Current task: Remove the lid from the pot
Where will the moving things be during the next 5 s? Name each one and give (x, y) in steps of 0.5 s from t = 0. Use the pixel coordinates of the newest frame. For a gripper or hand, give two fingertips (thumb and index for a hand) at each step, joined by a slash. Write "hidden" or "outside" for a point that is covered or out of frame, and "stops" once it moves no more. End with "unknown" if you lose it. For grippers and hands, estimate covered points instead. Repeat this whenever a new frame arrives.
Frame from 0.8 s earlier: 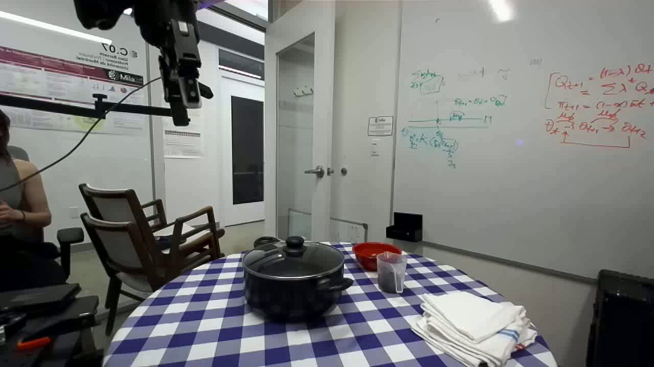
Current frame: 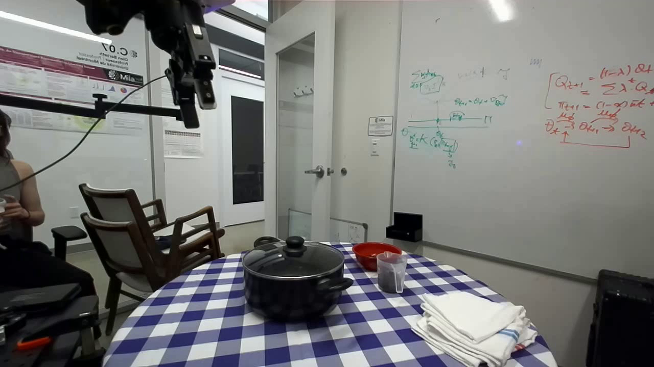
glass pot lid: (293, 259) (293, 259) (293, 259) (293, 259) (293, 259) (293, 259) (293, 259) (294, 259) (295, 259) (296, 257) (302, 238)
human hand on the left: (3, 202)/(5, 217) (38, 227)/(47, 237) (55, 248)/(69, 255) (47, 261)/(62, 267) (38, 267)/(53, 273) (39, 272)/(55, 277) (37, 277)/(54, 282) (35, 280)/(52, 285) (34, 279)/(50, 285) (27, 260)/(43, 266) (17, 228)/(33, 232)
gripper: (211, 109)/(196, 128) (280, 139)/(248, 152) (301, 176)/(267, 179) (303, 208)/(269, 206) (303, 220)/(270, 217) (309, 230)/(276, 228) (309, 238)/(277, 235) (308, 245)/(277, 241) (305, 250)/(284, 247) (304, 248)/(287, 246) (315, 224)/(298, 222)

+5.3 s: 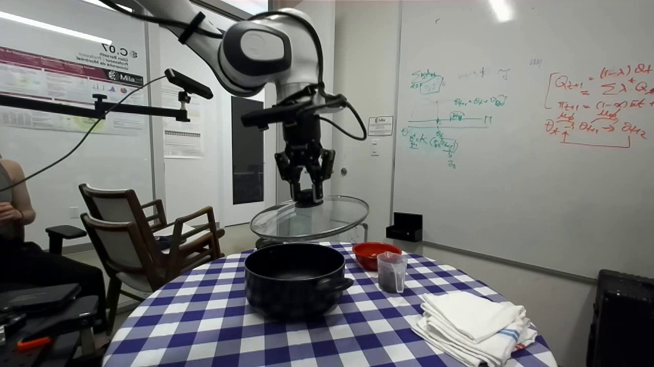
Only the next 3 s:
glass pot lid: (310, 217) (267, 261) (236, 319) (234, 343) (236, 352) (238, 360) (241, 364)
gripper: (317, 203)/(299, 202) (269, 238)/(257, 232) (239, 301)/(237, 287) (232, 341)/(234, 321) (238, 349)/(240, 328) (237, 364)/(239, 342) outside/(239, 347)

